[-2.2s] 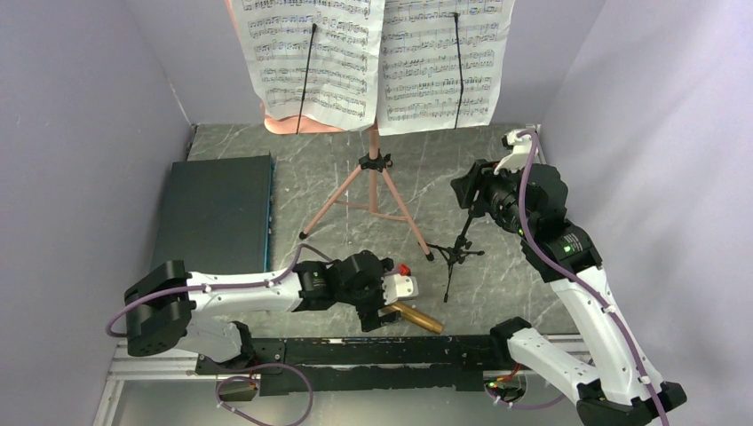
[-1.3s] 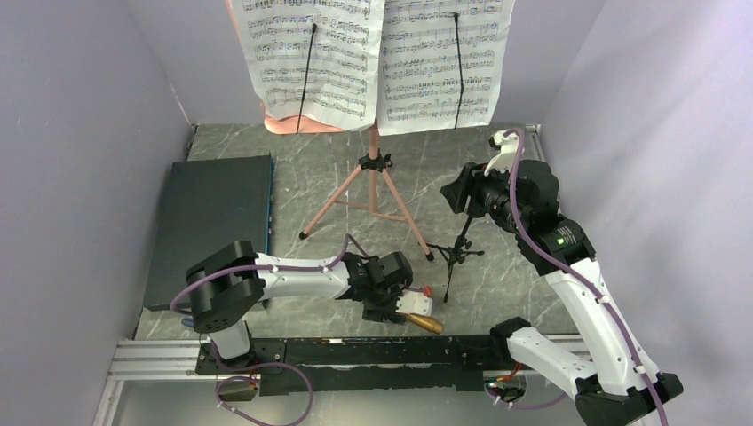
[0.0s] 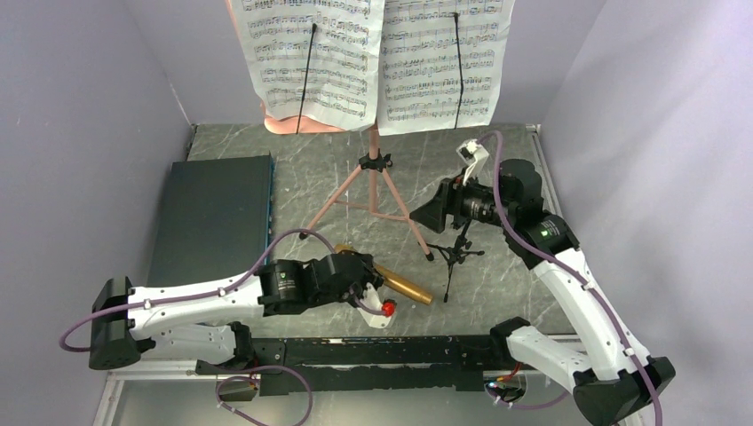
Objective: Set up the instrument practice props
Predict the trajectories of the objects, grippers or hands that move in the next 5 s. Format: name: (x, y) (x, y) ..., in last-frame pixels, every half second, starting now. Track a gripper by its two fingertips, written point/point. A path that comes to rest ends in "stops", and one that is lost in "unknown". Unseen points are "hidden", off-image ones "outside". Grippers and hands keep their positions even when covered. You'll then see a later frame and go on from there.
gold microphone: (381, 272) (383, 261) (381, 258) (380, 258) (377, 256) (378, 251) (385, 238) (404, 234) (428, 223) (454, 209) (491, 189)
robot's left gripper: (371, 259)/(366, 270) (379, 244)/(371, 250) (378, 241)/(370, 247) (377, 241)/(369, 247) (375, 239)/(367, 245) (381, 228)/(360, 247) (373, 219)/(369, 252) (373, 230)/(387, 270) (350, 215)/(376, 240) (335, 217)/(361, 230) (332, 220)/(359, 230)
robot's right gripper: (411, 213)/(427, 204) (401, 235)/(412, 226) (383, 258)/(390, 249) (373, 263)/(380, 255) (372, 260)/(376, 255) (373, 257)/(377, 252) (381, 241)/(387, 234) (399, 234)/(406, 227) (417, 228)/(425, 220) (445, 211)/(455, 205) (479, 189)/(491, 187)

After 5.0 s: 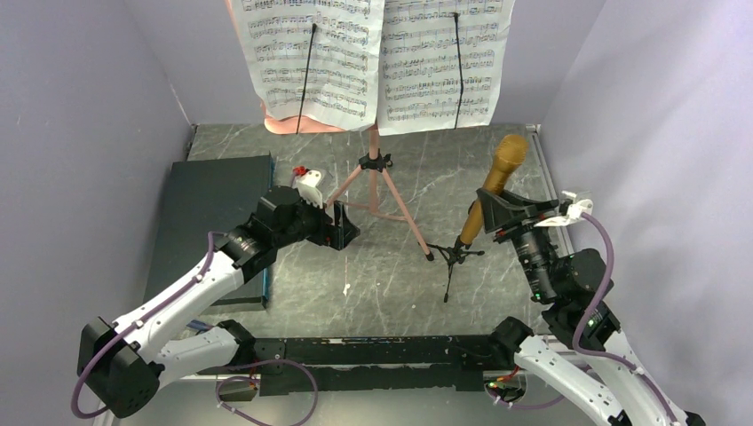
gold microphone: (494, 187) (544, 177) (577, 182) (580, 181) (572, 175) (568, 171) (566, 169) (561, 169) (550, 172) (538, 179) (522, 195)
robot's left gripper: (333, 220)/(359, 230) (334, 226)/(360, 236) (313, 215)/(339, 219) (280, 204)/(304, 200) stops
robot's right gripper: (482, 187)/(494, 185) (530, 175)/(541, 178) (567, 179)/(578, 185) (567, 178)/(578, 185) (558, 170)/(569, 177) (564, 169)/(575, 178) (559, 167)/(570, 176) (548, 166)/(558, 174) (536, 172)/(547, 179) (526, 179)/(537, 185) (516, 177)/(534, 186)

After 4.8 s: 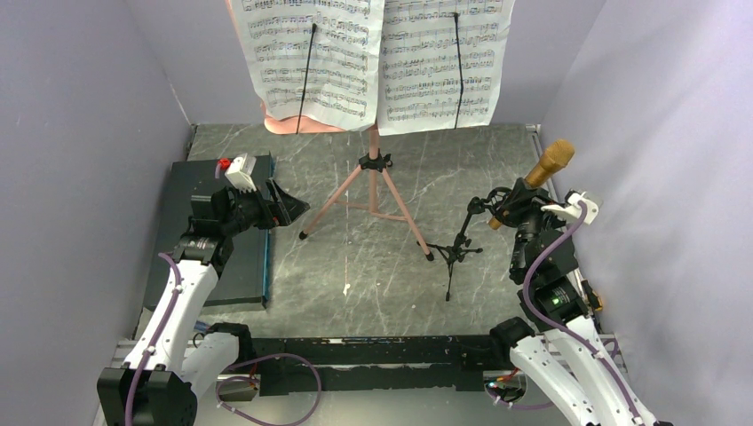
gold microphone: (533, 181) (504, 216) (503, 215) (502, 214) (502, 214) (502, 214) (502, 214) (502, 214) (499, 209) (499, 208) (489, 202)
robot's left gripper: (285, 207)/(307, 205) (285, 207)/(307, 205) (286, 208)/(308, 205) (288, 203)/(309, 199) (287, 200)/(308, 197) (278, 197)/(301, 195) (261, 197)/(287, 192) (241, 207)/(271, 198) (231, 226)/(262, 217) (231, 219)/(263, 215) (235, 207)/(267, 205)
robot's right gripper: (521, 178)/(536, 186) (510, 176)/(535, 188) (505, 170)/(540, 187) (502, 139)/(541, 153) (509, 128)/(545, 143) (531, 135)/(558, 156) (542, 181)/(562, 208) (534, 216)/(554, 242) (519, 211)/(547, 232) (504, 209)/(535, 222) (486, 201)/(519, 210)

